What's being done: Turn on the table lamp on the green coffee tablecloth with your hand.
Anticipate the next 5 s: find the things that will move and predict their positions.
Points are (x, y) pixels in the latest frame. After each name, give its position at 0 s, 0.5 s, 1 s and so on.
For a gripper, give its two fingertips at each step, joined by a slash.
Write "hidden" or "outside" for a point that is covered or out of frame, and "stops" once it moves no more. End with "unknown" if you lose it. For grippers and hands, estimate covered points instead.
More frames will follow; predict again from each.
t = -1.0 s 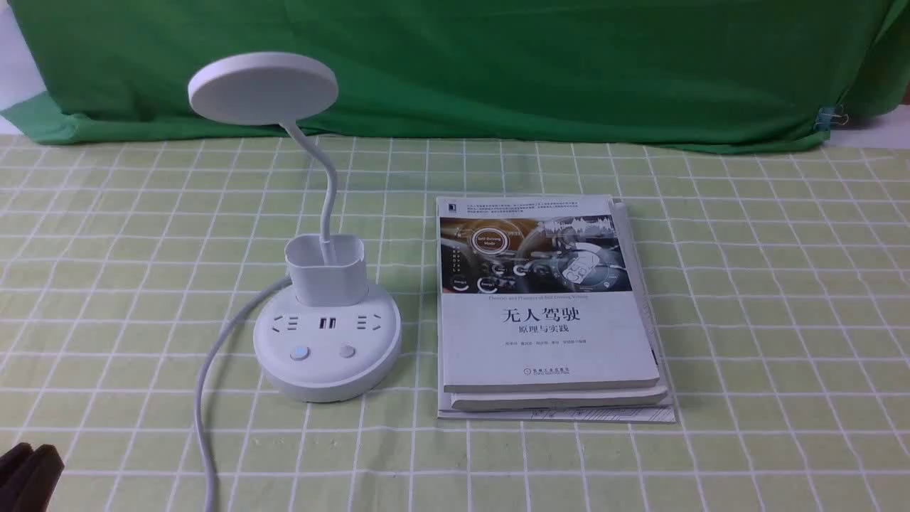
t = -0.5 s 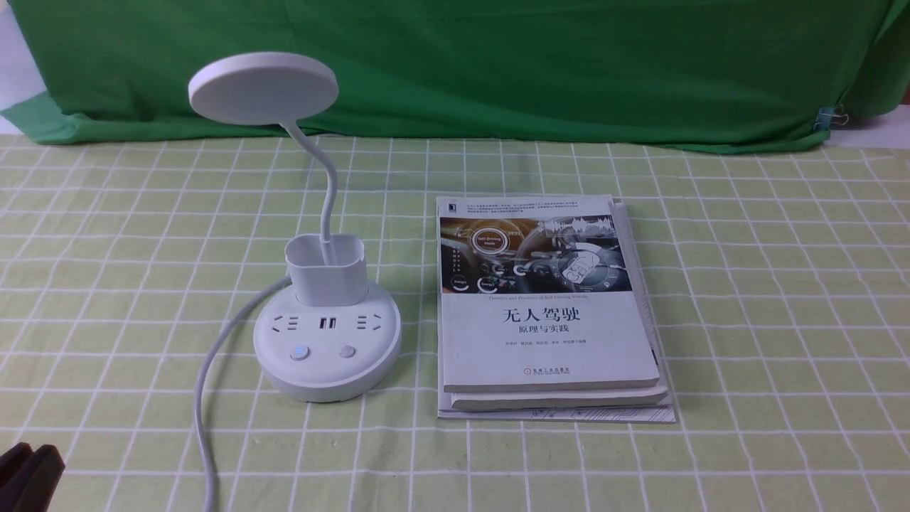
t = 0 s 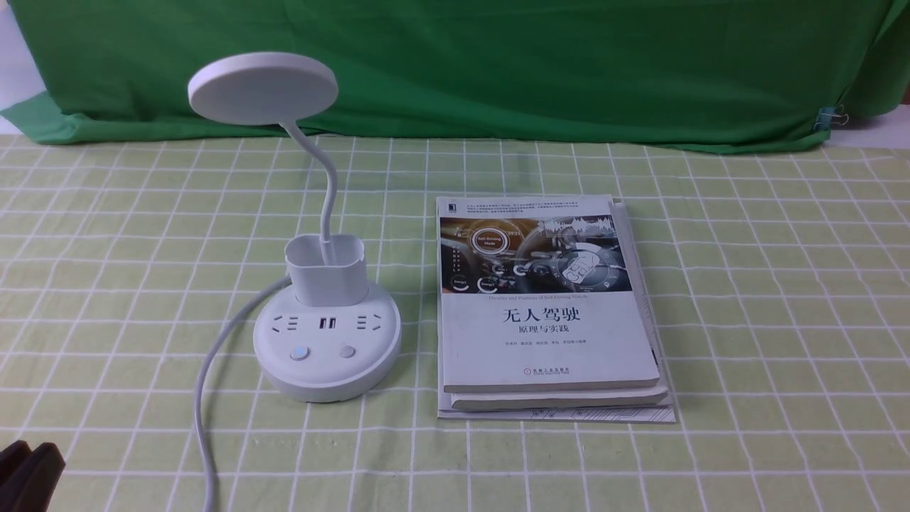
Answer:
robot's left gripper: (31, 456)/(50, 458) outside (21, 295)/(46, 294) (170, 346)/(189, 344) (318, 343)/(320, 344) (348, 331)/(349, 331) (351, 335)/(352, 335) (351, 335)/(352, 335) (348, 333)/(349, 333) (347, 340)/(349, 340) (340, 337)/(341, 338)

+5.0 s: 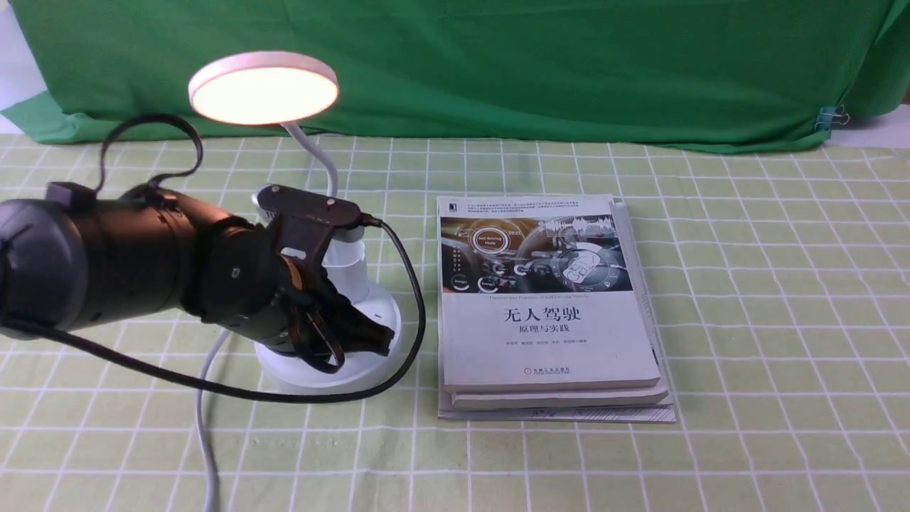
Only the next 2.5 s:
robot's left gripper: (340, 337)/(341, 338) (259, 414)/(261, 415) (87, 319)/(90, 320) (65, 368)/(68, 369) (41, 444)/(44, 445) (54, 458)/(57, 458)

